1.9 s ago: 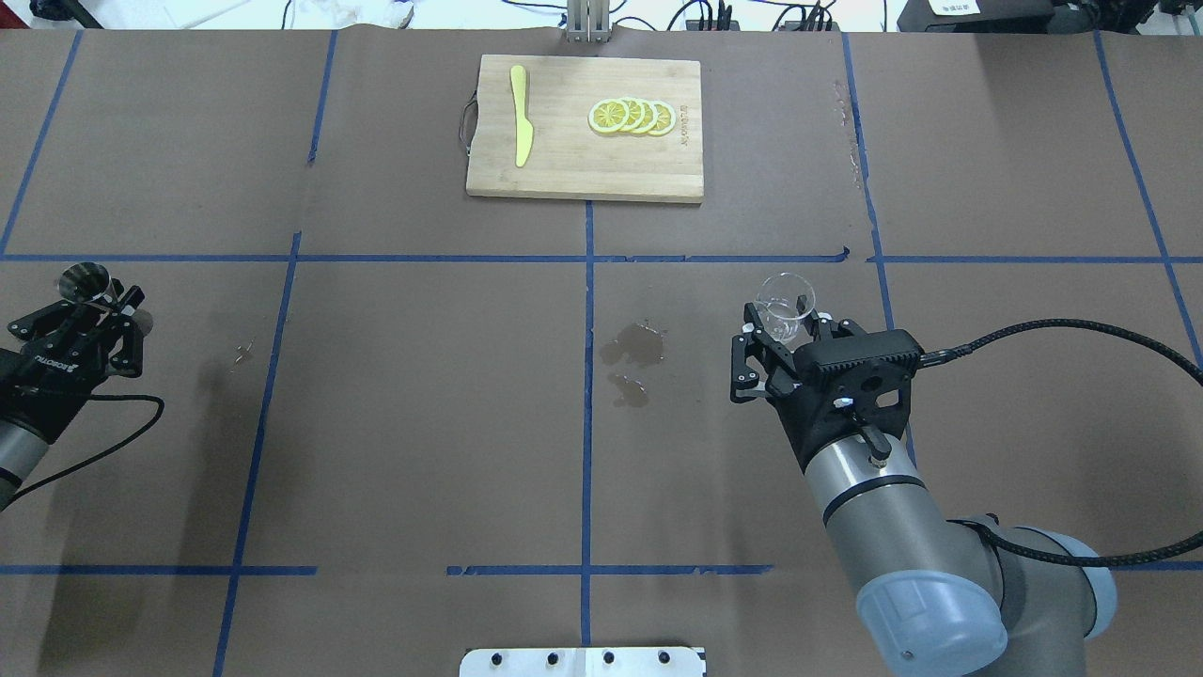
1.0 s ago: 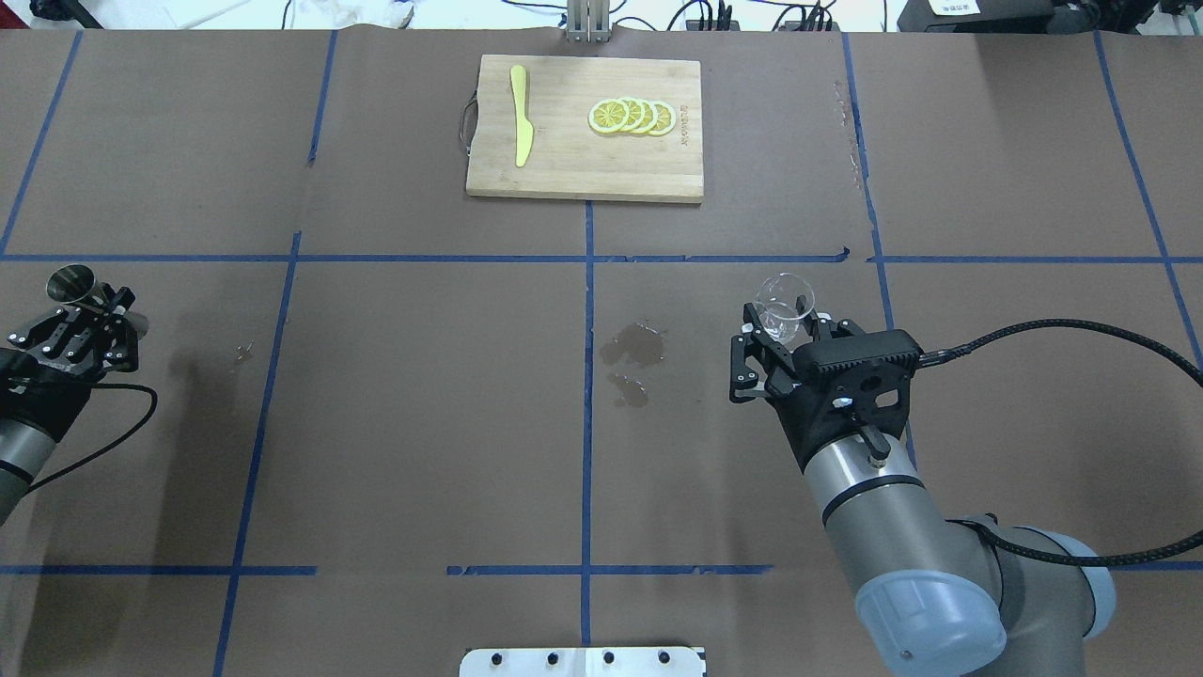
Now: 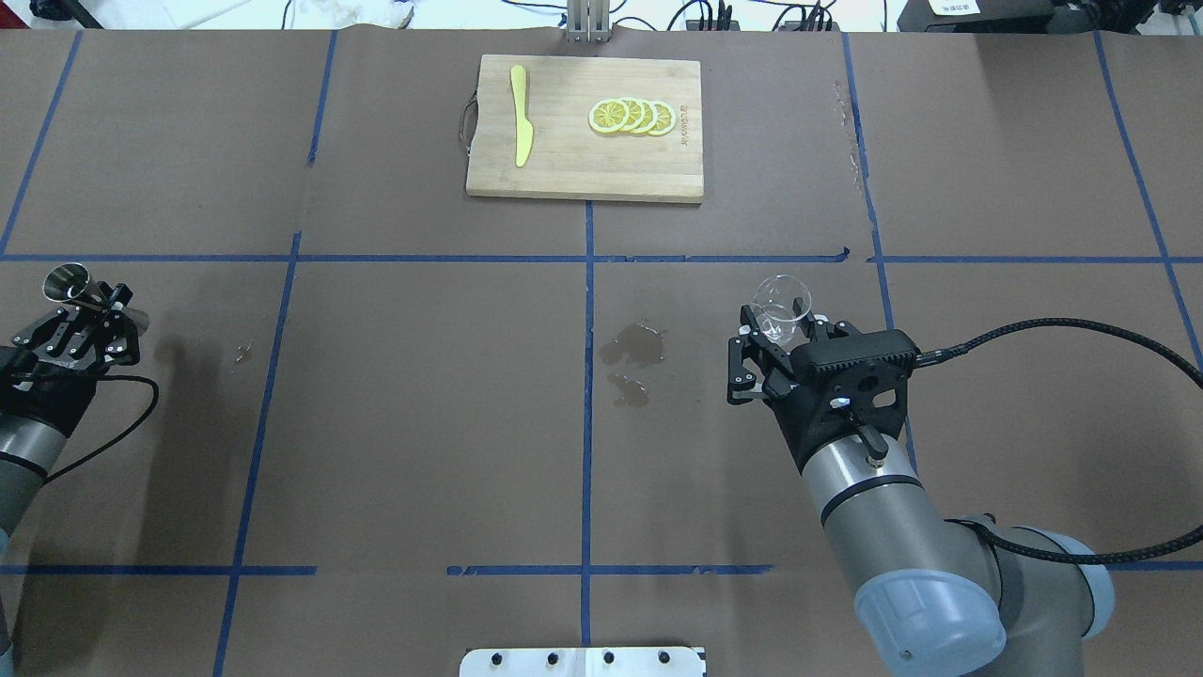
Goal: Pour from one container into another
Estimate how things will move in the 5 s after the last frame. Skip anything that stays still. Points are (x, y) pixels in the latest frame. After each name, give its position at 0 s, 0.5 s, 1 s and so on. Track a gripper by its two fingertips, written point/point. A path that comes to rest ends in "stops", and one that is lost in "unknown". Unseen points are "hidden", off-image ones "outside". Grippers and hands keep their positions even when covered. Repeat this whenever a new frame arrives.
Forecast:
steel jigger: (98, 303) (103, 314) (111, 322) (115, 324) (117, 327) (116, 330) stops
robot's left gripper: (115, 288)/(131, 289) (122, 302)/(137, 304) (130, 308)/(145, 310) (133, 310)/(148, 312) (136, 313)/(150, 315) (137, 315)/(153, 318) (122, 317)/(163, 325) (101, 321)/(166, 333) (85, 324)/(150, 337) (66, 341)/(131, 357) (20, 370)/(85, 389)

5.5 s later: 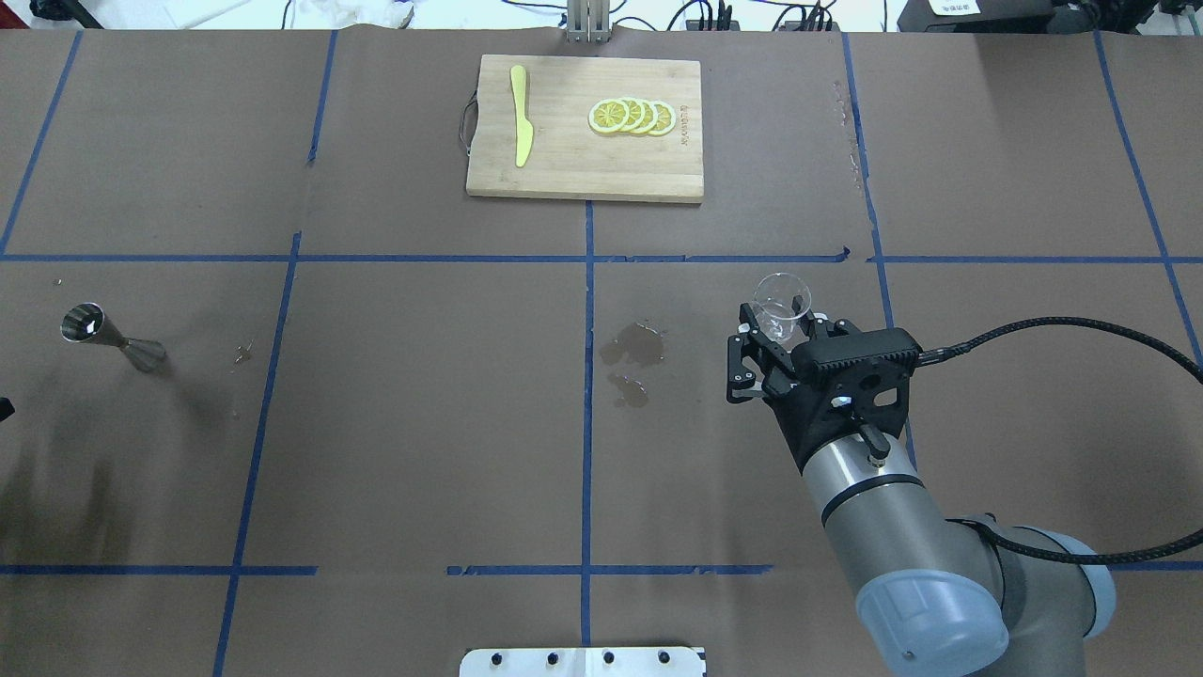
clear glass cup: (780, 307) (793, 309) (808, 322) (834, 342) (866, 353) (879, 363) (882, 372) (886, 380) stops
robot's left gripper: outside/(11, 401) outside outside outside outside outside outside outside outside outside outside
robot's right gripper: (745, 304)/(792, 297) (758, 304)/(805, 298) (773, 318)/(817, 313) (802, 333)/(842, 331) (841, 342)/(880, 340) (853, 359)/(892, 356) (854, 364)/(892, 361) (858, 372)/(895, 369) stops

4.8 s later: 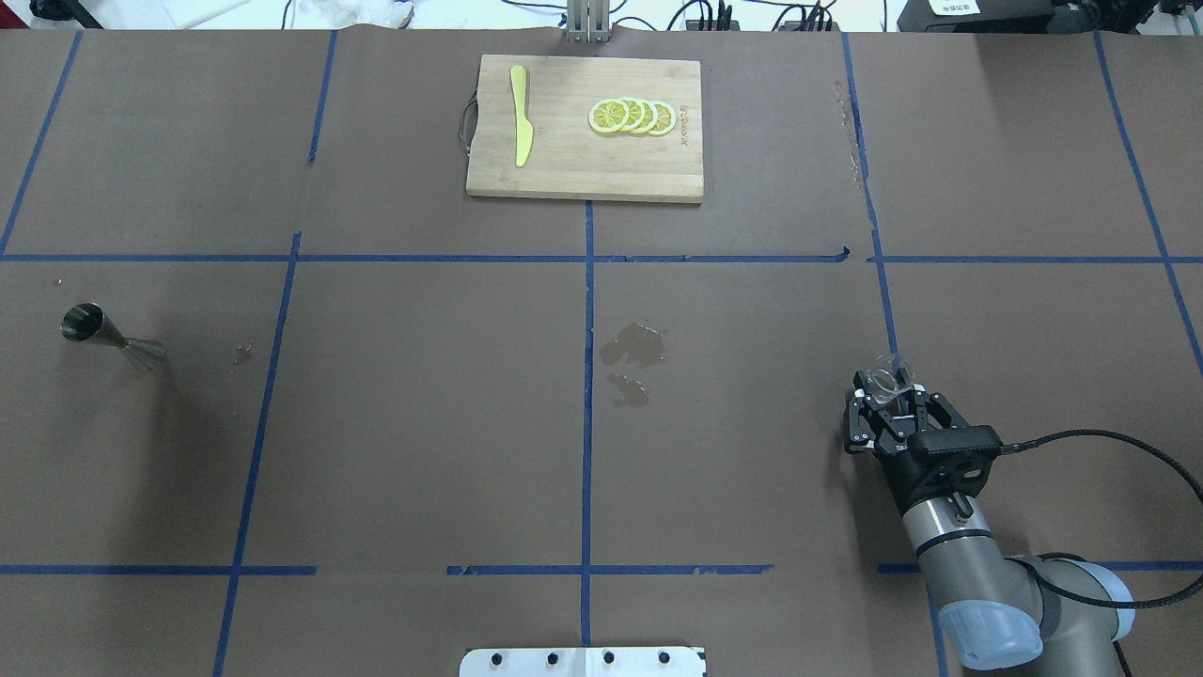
robot's right gripper: (858, 373)/(895, 370) (856, 375)/(895, 372) (852, 379)/(897, 375) (841, 387)/(908, 381) (862, 401)/(930, 394) (938, 415)/(1005, 406) (1016, 412)/(1081, 399) (1064, 356)/(1131, 343) (1103, 245)/(1173, 231) outside outside

